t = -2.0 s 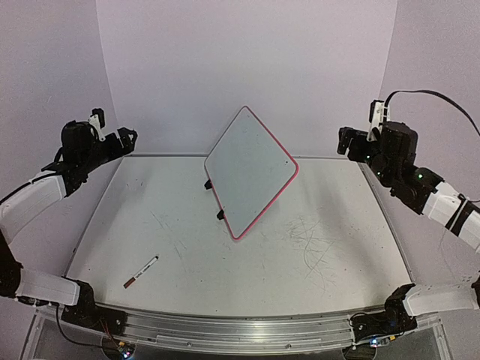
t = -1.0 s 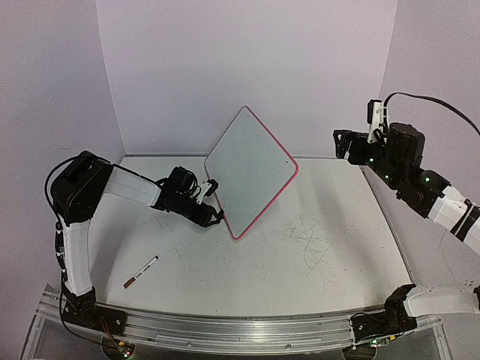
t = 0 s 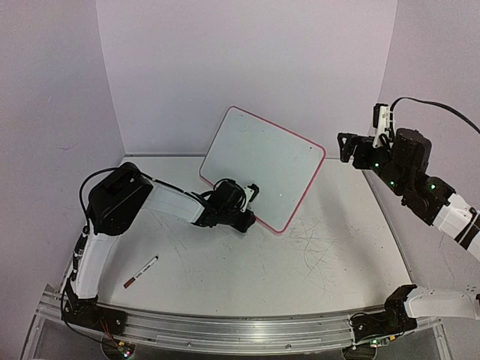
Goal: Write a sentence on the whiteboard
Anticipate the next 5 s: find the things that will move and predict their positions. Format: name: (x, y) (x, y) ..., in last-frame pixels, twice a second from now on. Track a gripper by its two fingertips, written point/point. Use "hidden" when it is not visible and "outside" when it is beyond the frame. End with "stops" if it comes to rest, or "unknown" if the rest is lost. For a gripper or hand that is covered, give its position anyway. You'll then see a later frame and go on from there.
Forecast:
red-framed whiteboard: (261, 167) (262, 167) (263, 166) (264, 166) (264, 166) (264, 165) (260, 165) (252, 169) (250, 177) (249, 185) (249, 193)
robot's left gripper: (249, 219)/(254, 222) (253, 224)/(269, 232) (196, 199)/(219, 201) (210, 199)/(227, 200) (216, 201)/(227, 203) (221, 201)/(227, 202) (223, 203)/(227, 204) (222, 217)/(226, 218) (222, 232)/(226, 232) (222, 246)/(227, 247) (220, 250)/(225, 251)
robot's right gripper: (340, 135)/(369, 139) (326, 142)/(354, 146) (253, 192)/(277, 198) (249, 215)/(264, 222) (253, 217)/(264, 221) (255, 217)/(265, 220) (262, 217)/(266, 218) (268, 221)/(271, 221) (271, 229)/(274, 228) (276, 242)/(279, 242) (276, 247)/(279, 246)

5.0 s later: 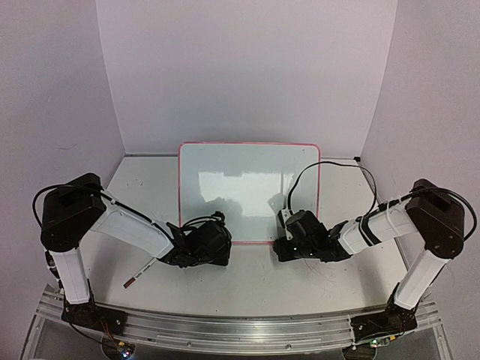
robot's left gripper: (220, 250)/(225, 251) (218, 249)/(222, 250) (216, 250)/(226, 252) (214, 249)/(224, 252) (207, 246)/(222, 250) (218, 250)/(231, 253) (224, 247)/(233, 250) (225, 246)/(235, 249) (224, 247)/(239, 252) (191, 235)/(217, 239) (137, 256)/(165, 256)
robot's right gripper: (276, 247)/(279, 246) (273, 247)/(277, 246) (275, 244)/(280, 243) (273, 244)/(280, 243) (271, 239)/(284, 237) (272, 239)/(278, 238) (278, 239)/(281, 239) (283, 238)/(286, 238) (278, 238)/(293, 237) (277, 230)/(299, 226) (276, 232)/(297, 227)

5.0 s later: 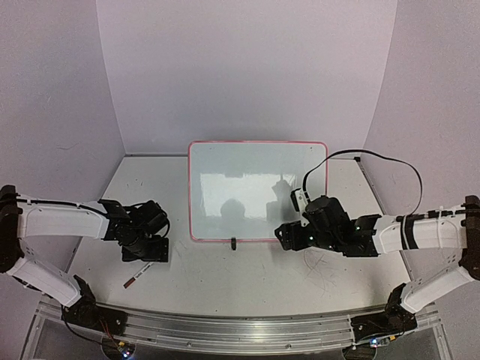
white marker pen: (142, 272) (147, 273) (155, 271) (189, 246) (228, 241) (241, 228) (254, 215) (265, 204) (264, 207) (272, 199) (307, 166)
red marker cap: (129, 283) (139, 286) (153, 286) (184, 264) (217, 256) (228, 243) (238, 231) (247, 221) (248, 225) (250, 220) (227, 233)
robot's left gripper: (137, 256)/(165, 256) (143, 261)/(157, 261) (150, 259)/(153, 259) (197, 223)/(200, 223) (241, 218)/(243, 220) (246, 214)/(247, 216) (237, 204)/(251, 217) (241, 221)/(249, 227) (245, 227)/(247, 229) (249, 219)/(251, 221) (223, 234)/(225, 236)
robot's right gripper: (276, 232)/(297, 227) (275, 230)/(295, 225) (272, 231)/(293, 226) (242, 231)/(255, 227) (229, 237)/(234, 234) (232, 235)/(233, 234) (242, 227)/(243, 227) (260, 205)/(261, 205) (259, 209)/(260, 209) (270, 199)/(270, 199) (305, 165)/(305, 165)

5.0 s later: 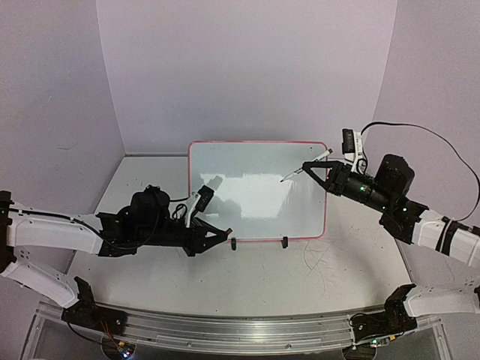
white marker pen: (307, 166) (311, 168) (305, 173) (296, 180) (265, 203) (255, 204) (254, 205) (254, 224) (253, 232) stops
red marker cap: (227, 233) hidden hidden (158, 247) stops
robot's left gripper: (223, 234)/(225, 236) (158, 230)/(162, 229) (155, 248)/(162, 247) (151, 228)/(169, 224) (229, 206)/(243, 209) (242, 216)/(248, 221) (242, 222)/(242, 223) (233, 239)/(234, 240) (233, 246)/(234, 248) stops
robot's right gripper: (305, 165)/(305, 165) (309, 168)/(309, 168) (307, 169)/(308, 170) (302, 174)/(303, 174) (261, 205)/(262, 205) (251, 205)/(251, 205) (249, 208)/(249, 208) (263, 218)/(266, 217) (249, 241)/(250, 239) (245, 243)/(245, 242) (243, 241)/(243, 240)

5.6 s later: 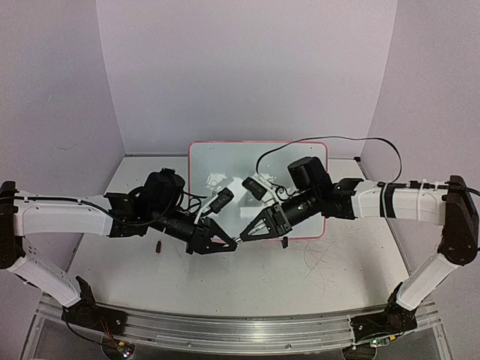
white marker pen: (254, 232) (266, 212) (319, 164) (296, 164) (273, 164) (256, 162) (249, 158) (242, 155) (227, 159) (220, 158) (213, 160)
robot's left gripper: (234, 245)/(235, 247) (188, 191)/(206, 198) (152, 189)/(176, 183) (149, 194)/(170, 183) (154, 196)/(174, 187) (160, 192)/(176, 182) (167, 193)/(181, 187) (177, 190)/(186, 187) (190, 184)/(192, 182) (192, 185)/(193, 185) (193, 187)/(194, 187)
robot's right gripper: (242, 238)/(242, 238) (262, 212)/(263, 212) (313, 163)/(314, 163) (297, 166)/(299, 165) (268, 164)/(270, 163) (241, 165)/(243, 165) (238, 157)/(240, 156) (232, 151)/(234, 150) (217, 158)/(219, 158) (215, 154)/(217, 153) (211, 157)/(213, 156)

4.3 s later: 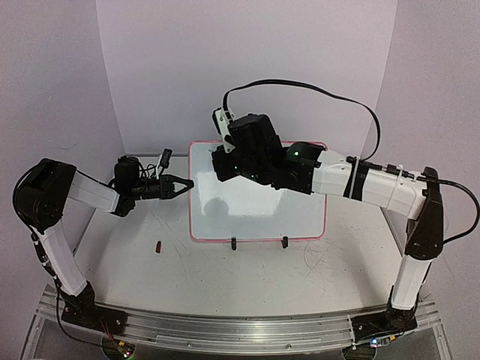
white marker pen: (223, 157) (214, 160) (210, 159) (206, 160) (203, 160) (202, 165) (202, 167) (202, 168) (201, 170) (200, 172) (200, 175)
robot's right gripper: (217, 154)/(219, 153) (211, 157)/(213, 156) (209, 155)/(211, 154) (208, 156)/(210, 156) (205, 156)/(207, 155) (203, 161)/(205, 160) (204, 164)/(205, 163) (203, 166)/(205, 165) (203, 169)/(205, 168) (203, 168)/(204, 168) (203, 174)/(205, 173)

